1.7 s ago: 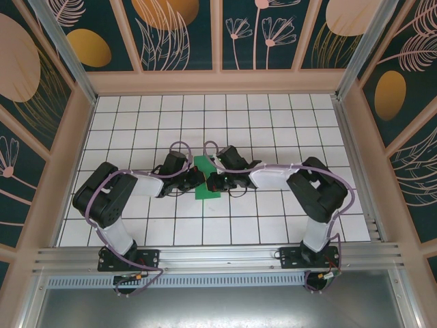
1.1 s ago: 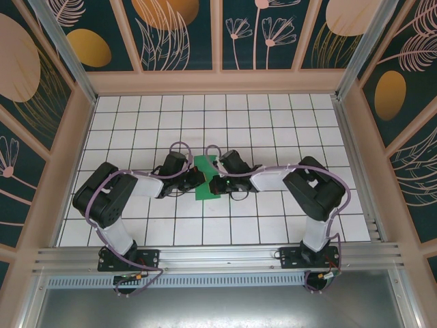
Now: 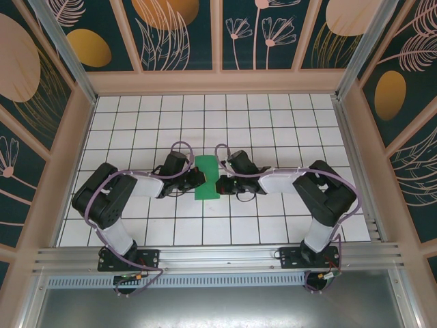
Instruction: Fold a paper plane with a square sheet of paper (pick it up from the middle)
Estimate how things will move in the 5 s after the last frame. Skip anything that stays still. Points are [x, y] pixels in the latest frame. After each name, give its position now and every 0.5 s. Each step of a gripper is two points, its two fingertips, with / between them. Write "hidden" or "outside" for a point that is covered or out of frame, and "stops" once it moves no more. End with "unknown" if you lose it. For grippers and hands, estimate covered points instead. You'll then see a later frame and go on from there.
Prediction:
robot's left gripper: [204, 179]/[205, 179] [205, 176]/[207, 175] [211, 183]/[212, 182] [202, 178]/[204, 177] [190, 169]/[192, 168] [181, 167]/[192, 162] [187, 175]/[202, 166] [195, 178]/[209, 169] [199, 184]/[210, 176] [206, 181]/[213, 177] [211, 180]/[214, 179]
robot's right gripper: [217, 188]/[217, 188] [217, 191]/[217, 191] [217, 190]/[217, 190] [217, 190]/[217, 190] [219, 191]/[219, 191] [223, 181]/[228, 181] [224, 182]/[230, 182] [221, 182]/[224, 182] [225, 180]/[225, 180] [225, 179]/[225, 179] [225, 171]/[233, 173]

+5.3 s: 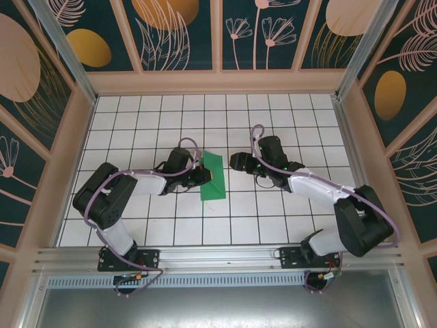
green folded paper: [212, 176] [194, 152] [188, 159] [183, 167] [186, 170] [191, 172] [194, 174] [199, 177] [212, 182] stops
robot's left gripper: [211, 177]/[212, 177] [194, 153]/[195, 153] [169, 154]/[170, 154] [178, 168]/[180, 168] [198, 161]/[217, 162] [162, 160]/[183, 151] [142, 175]/[162, 162] [151, 174]/[170, 163] [171, 171]/[184, 164] [207, 177]/[210, 176] [207, 181]/[208, 181]
robot's right gripper: [231, 161]/[243, 163] [250, 149]/[269, 156] [258, 152]/[278, 160] [260, 154]/[280, 163] [259, 157]/[278, 166] [211, 161]/[219, 162] [175, 168]/[180, 168] [194, 183]/[198, 181] [209, 176]/[221, 176] [228, 178]/[239, 182] [225, 184]/[235, 188]

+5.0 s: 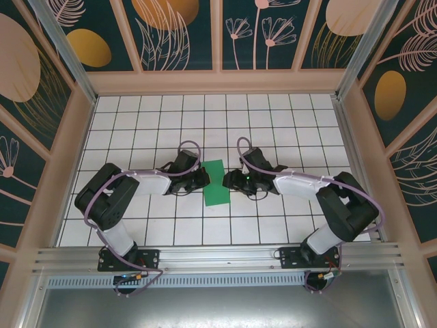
robot's right gripper: [225, 184]/[235, 188] [221, 193]/[231, 196] [218, 194]/[227, 196] [218, 180]/[228, 183] [218, 182]/[227, 184] [215, 190]/[225, 192] [222, 192]/[232, 196] [223, 193]/[232, 196] [214, 189]/[223, 192] [215, 179]/[222, 184] [215, 177]/[223, 182]

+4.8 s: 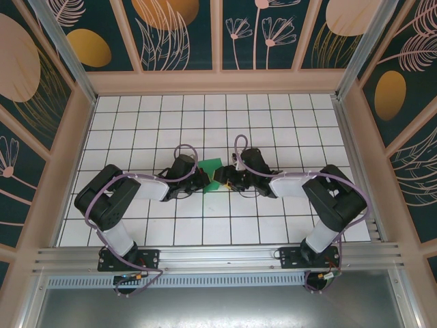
robot's left gripper: [207, 181]/[207, 180] [207, 181]/[207, 180] [207, 181]/[208, 180] [207, 180]/[208, 180] [207, 180]/[208, 180] [207, 180]/[208, 180] [203, 179]/[203, 179] [196, 174]/[197, 174] stops
robot's right gripper: [213, 177]/[220, 182] [215, 179]/[223, 183] [217, 183]/[225, 187] [219, 182]/[225, 186] [225, 190]/[228, 192] [229, 194]/[229, 194] [217, 184]/[217, 184] [212, 184]/[212, 184] [209, 184]/[209, 184] stops

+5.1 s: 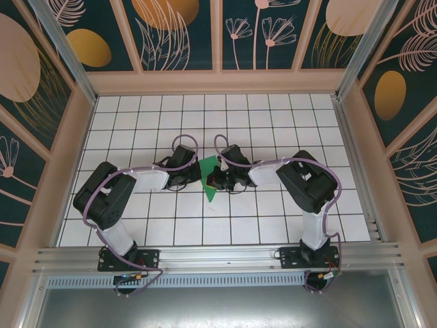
green folded paper: [210, 176] [213, 177] [215, 178] [218, 178] stops
robot's left gripper: [198, 174]/[198, 174] [198, 174]/[198, 174] [201, 172]/[202, 172] [207, 170]/[208, 170] stops
robot's right gripper: [207, 184]/[208, 184] [210, 182]/[210, 183] [219, 188]/[219, 188] [230, 194]/[230, 194] [223, 184]/[223, 184] [219, 182]/[219, 182] stops

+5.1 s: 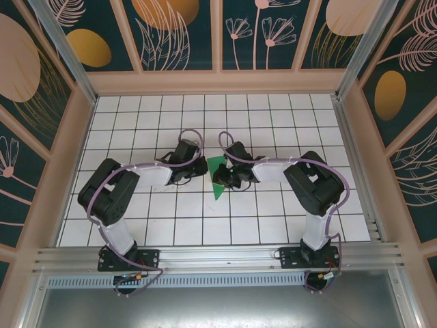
robot's left gripper: [205, 167]/[205, 167] [194, 167]/[198, 165] [199, 171]/[202, 169] [207, 173]/[208, 173] [212, 178]/[212, 178] [212, 180]/[212, 179] [212, 179]/[212, 179] [212, 179]/[213, 179] [212, 178]/[213, 178] [207, 173]/[211, 172] [222, 190]/[223, 190]
robot's right gripper: [215, 181]/[217, 182] [212, 180]/[217, 182] [215, 181]/[217, 182] [216, 182]/[217, 182] [216, 182]/[217, 182] [216, 182]/[217, 182] [218, 178]/[219, 178] [224, 179]/[224, 179] stops

